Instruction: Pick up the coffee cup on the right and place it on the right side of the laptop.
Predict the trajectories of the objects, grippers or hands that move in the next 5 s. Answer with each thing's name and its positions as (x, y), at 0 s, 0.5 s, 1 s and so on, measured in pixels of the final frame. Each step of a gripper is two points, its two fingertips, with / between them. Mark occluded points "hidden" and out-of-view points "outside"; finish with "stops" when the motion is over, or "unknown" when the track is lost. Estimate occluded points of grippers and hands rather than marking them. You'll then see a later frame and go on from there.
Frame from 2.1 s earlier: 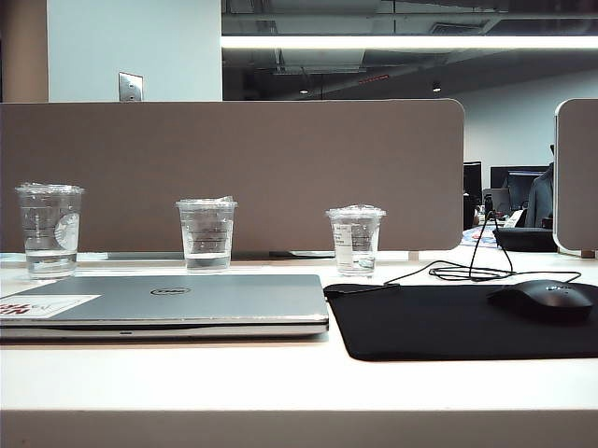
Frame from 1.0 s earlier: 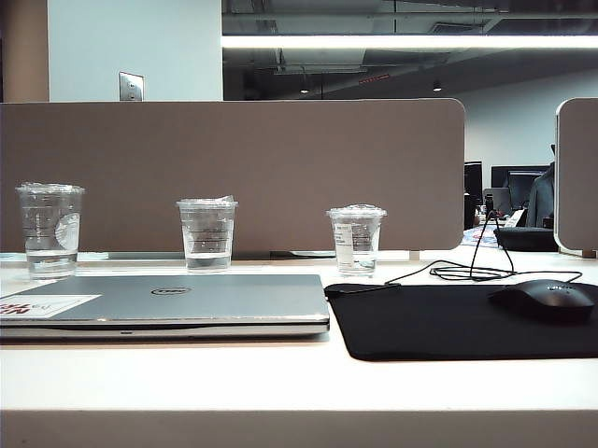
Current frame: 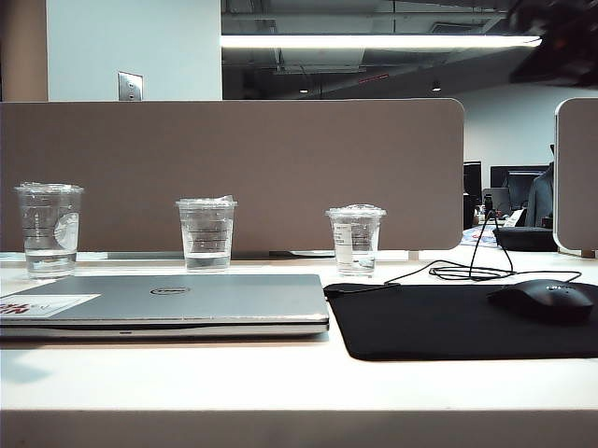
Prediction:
robot's right gripper: (519, 74)/(519, 74) (426, 164)/(462, 170) (386, 202)/(431, 209) (362, 218)/(403, 223) (350, 236)/(390, 239) (347, 242)/(386, 246) (341, 242)/(378, 245) (336, 246)/(373, 247) (334, 244)/(371, 244) (330, 243)/(367, 243) (337, 245)/(362, 245)

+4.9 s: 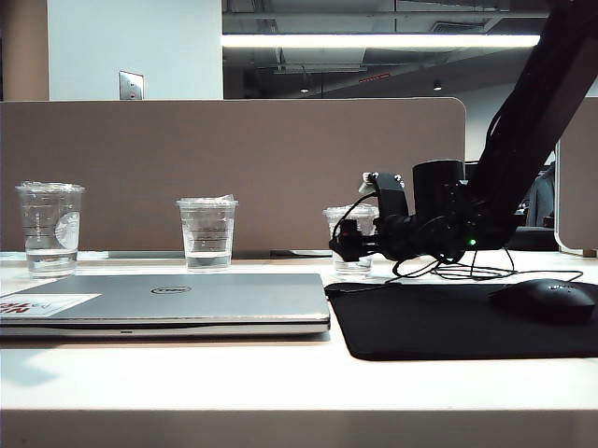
clear plastic cup with white label: (352, 240) (352, 240) (354, 193) (358, 134) (362, 83) (373, 88) (387, 153) (403, 207) (409, 241) (410, 253) (408, 256)
robot's right gripper: (331, 245)/(367, 245) (338, 245)/(359, 245) (339, 202)/(359, 204) (345, 131)/(366, 135) (350, 85)/(372, 90) (363, 95)/(386, 100) (369, 161)/(395, 165) (384, 218)/(411, 221) (386, 246)/(413, 248) (381, 257)/(417, 259) (391, 266)/(443, 268)

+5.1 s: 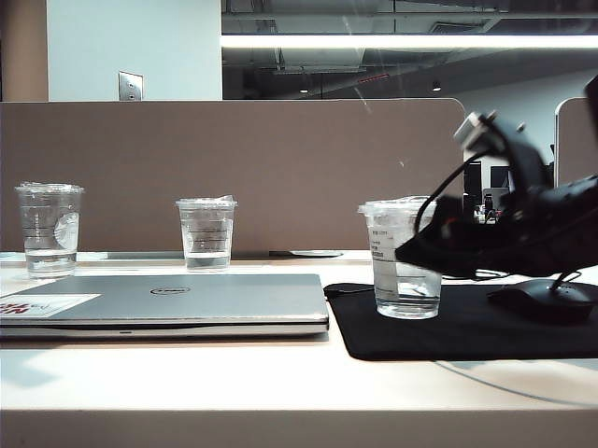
robot's right gripper: (400, 256)/(453, 259) (455, 169)/(507, 175) (557, 101)/(557, 101) outside outside outside outside stops

